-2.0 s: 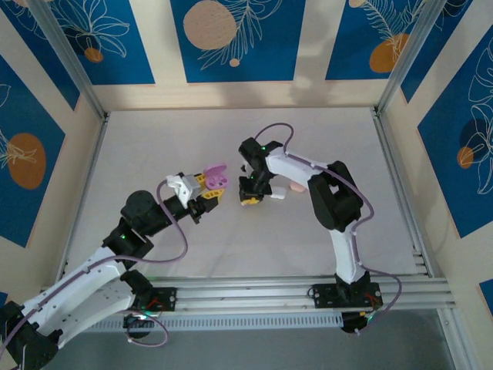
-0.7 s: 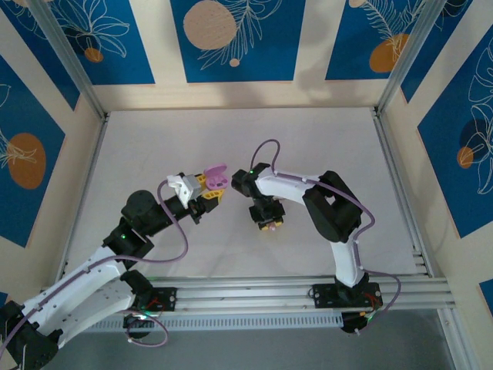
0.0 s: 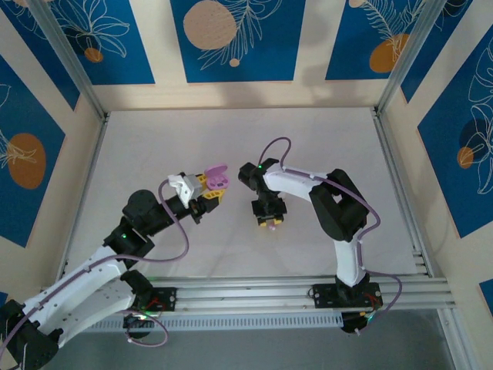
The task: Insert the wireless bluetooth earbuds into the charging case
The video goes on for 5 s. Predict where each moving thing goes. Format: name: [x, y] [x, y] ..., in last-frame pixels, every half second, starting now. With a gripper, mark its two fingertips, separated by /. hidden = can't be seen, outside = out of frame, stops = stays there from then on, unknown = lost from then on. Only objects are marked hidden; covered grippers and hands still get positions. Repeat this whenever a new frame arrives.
purple charging case: [216, 179] [217, 179] [217, 179] [218, 179] [223, 179] [232, 180] [237, 177] stops
purple earbud: [273, 228] [273, 228] [273, 228] [251, 200] [255, 190] [255, 183] [244, 182] [241, 182] [237, 182] stops
robot's left gripper: [217, 180]/[223, 188] [217, 180]/[223, 188] [217, 180]/[223, 188] [218, 180]/[224, 188] [223, 181]/[228, 189] [232, 182]/[237, 190] [237, 178]/[242, 187] stops
robot's right gripper: [267, 224]/[275, 222] [268, 225]/[275, 224] [269, 225]/[273, 224] [249, 195]/[251, 197] [253, 184]/[254, 186] [254, 176]/[254, 179] [243, 177]/[244, 179] [236, 176]/[237, 178] stops

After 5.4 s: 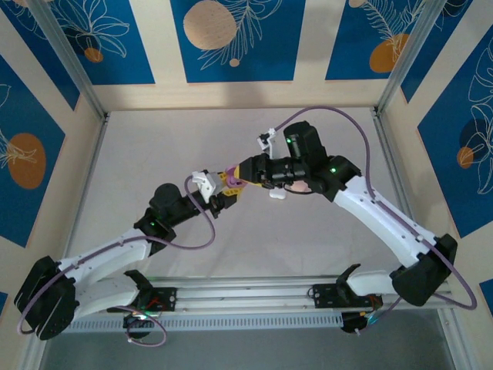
purple charging case: [236, 177] [226, 174] [217, 171] [211, 169] [211, 169] [211, 170] [211, 170] [211, 170] [212, 170] [216, 170] [216, 170]
purple earbud: [233, 182] [224, 179] [214, 175] [209, 174] [209, 174] [209, 174] [209, 174] [209, 175] [209, 175] [214, 174] [214, 174]
purple earbud: hidden hidden hidden [203, 209] [203, 209] [203, 209] [203, 209] [228, 216] [252, 222] [273, 234] [270, 236]
robot's left gripper: [236, 178]/[241, 186] [224, 174]/[230, 181] [213, 168]/[220, 176] [211, 170]/[218, 178] [211, 171]/[218, 179] [211, 171]/[218, 179] [211, 171]/[218, 179] [211, 171]/[218, 179] [211, 171]/[218, 179] [216, 172]/[223, 180] [216, 172]/[223, 180]
robot's right gripper: [235, 175]/[242, 178] [276, 168]/[284, 172] [247, 195]/[255, 198] [207, 198]/[216, 199] [200, 202]/[210, 201] [197, 204]/[206, 202] [199, 206]/[206, 203] [201, 208]/[205, 206] [241, 215]/[244, 214] [274, 231]/[279, 231] [268, 234]/[274, 233]

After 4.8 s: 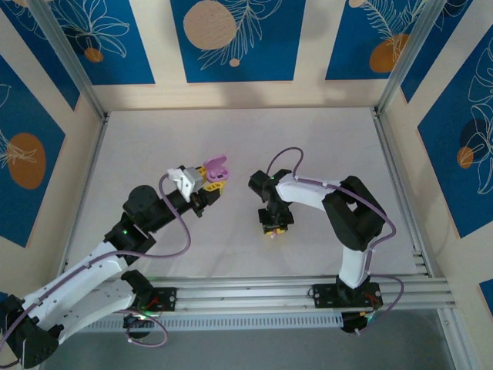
purple charging case: [216, 170] [216, 170] [216, 170] [216, 170] [216, 170] [216, 170] [217, 170] [222, 171] [232, 175] [239, 181] [243, 185]
purple earbud: [214, 174] [214, 174] [214, 174] [214, 174] [214, 174] [214, 174] [215, 175] [220, 175] [229, 179] [236, 185] [239, 189]
purple earbud: [273, 235] [265, 237] [260, 237] [257, 237] [257, 237] [257, 237] [260, 230] [267, 213] [275, 200] [276, 190] [270, 189]
robot's left gripper: [216, 172]/[223, 180] [216, 172]/[223, 180] [216, 172]/[223, 180] [216, 172]/[223, 180] [216, 172]/[223, 180] [216, 172]/[223, 180] [216, 172]/[223, 180] [222, 173]/[228, 180] [233, 176]/[238, 184] [240, 183]/[244, 192] [243, 187]/[247, 195]
robot's right gripper: [271, 233]/[277, 232] [261, 235]/[269, 234] [254, 232]/[261, 232] [251, 231]/[260, 230] [253, 233]/[260, 233] [254, 235]/[259, 234] [255, 228]/[259, 227] [264, 210]/[268, 210] [275, 193]/[279, 194] [275, 185]/[278, 186] [269, 182]/[271, 183]

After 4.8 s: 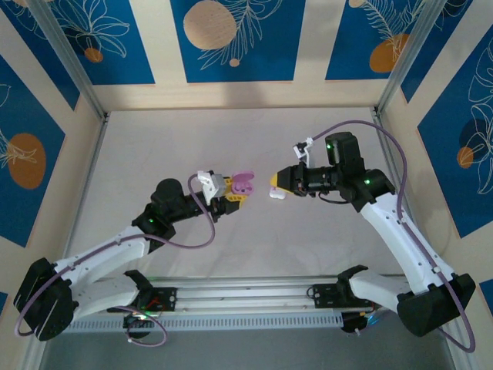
purple charging case: [242, 184] [244, 186] [246, 188] [246, 189] [246, 189] [246, 189] [246, 189] [248, 191] [248, 192] [247, 193] [245, 189]
purple earbud: [273, 188] [264, 191] [256, 193] [253, 193] [252, 193] [252, 193] [251, 193] [253, 195] [253, 195] hidden hidden
robot's right gripper: [271, 182]/[274, 183] [262, 185]/[264, 186] [254, 188]/[256, 188] [252, 187]/[254, 188] [250, 188]/[253, 188] [251, 186]/[255, 187] [257, 181]/[263, 182] [265, 164]/[273, 168] [250, 175]/[258, 180] [251, 183]/[259, 188] [258, 185]/[265, 191]

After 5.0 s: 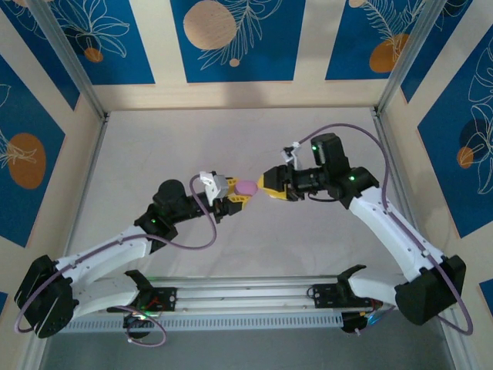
purple charging case: [245, 189] [253, 191] [255, 190] [258, 190] [266, 197] [271, 204] [266, 209] [261, 214] stops
robot's left gripper: [245, 186]/[249, 195] [251, 190]/[255, 198] [259, 188]/[262, 197] [259, 188]/[262, 197] [253, 184]/[260, 201] [228, 173]/[244, 193] [221, 173]/[239, 193] [215, 171]/[236, 189] [200, 168]/[227, 184] [147, 172]/[177, 174] [143, 182]/[171, 182]
robot's right gripper: [258, 185]/[266, 190] [283, 184]/[290, 194] [265, 186]/[267, 194] [260, 187]/[262, 192] [271, 183]/[272, 187] [273, 205]/[276, 209] [259, 210]/[263, 214] [264, 209]/[273, 217] [305, 175]/[323, 184] [322, 181]/[346, 185] [310, 176]/[331, 173]

